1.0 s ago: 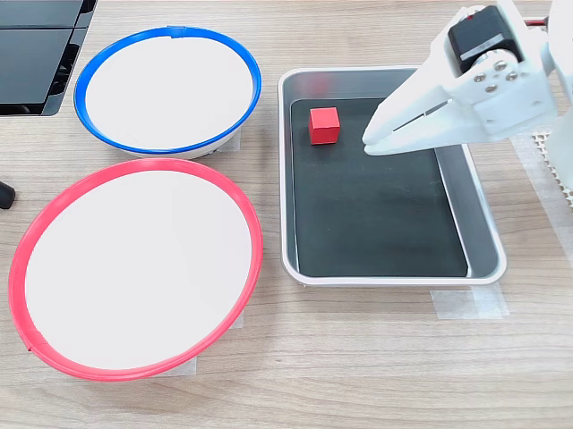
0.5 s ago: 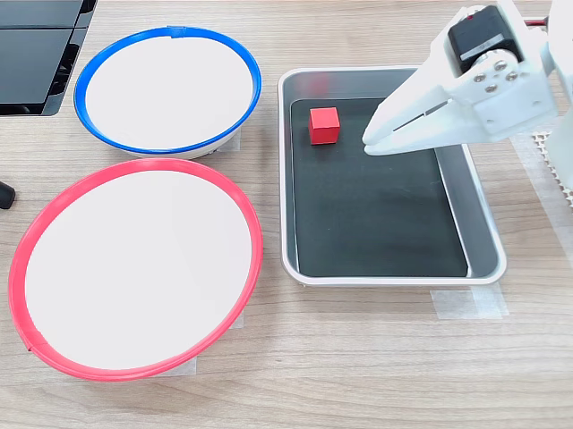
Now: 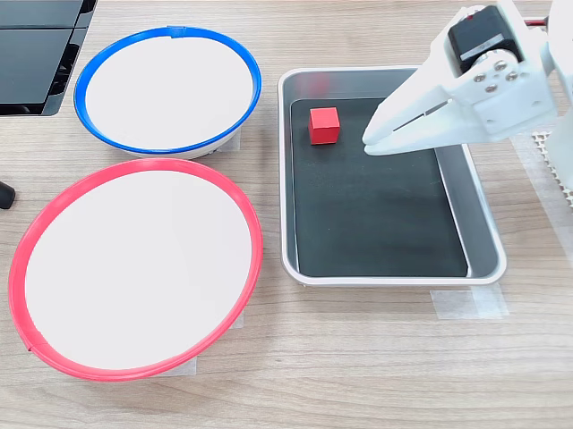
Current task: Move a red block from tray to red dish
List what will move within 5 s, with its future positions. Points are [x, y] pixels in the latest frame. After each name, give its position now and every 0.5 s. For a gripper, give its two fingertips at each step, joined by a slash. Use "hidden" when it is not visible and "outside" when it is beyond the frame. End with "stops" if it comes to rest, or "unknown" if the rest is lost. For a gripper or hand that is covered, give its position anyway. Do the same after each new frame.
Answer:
red block: [324, 126] [324, 126] [325, 126] [325, 127] [326, 127] [334, 129] [333, 138] [251, 167] [161, 239] [162, 252] [163, 266]
white robot gripper: [364, 141]/[365, 150] [380, 98]/[385, 106] [358, 103]/[376, 105] [337, 108]/[366, 103] [315, 114]/[357, 102] [315, 123]/[351, 111] [307, 137]/[342, 125] [219, 159]/[265, 151] [150, 219]/[182, 212] [232, 189]/[252, 188] [313, 159]/[322, 165]

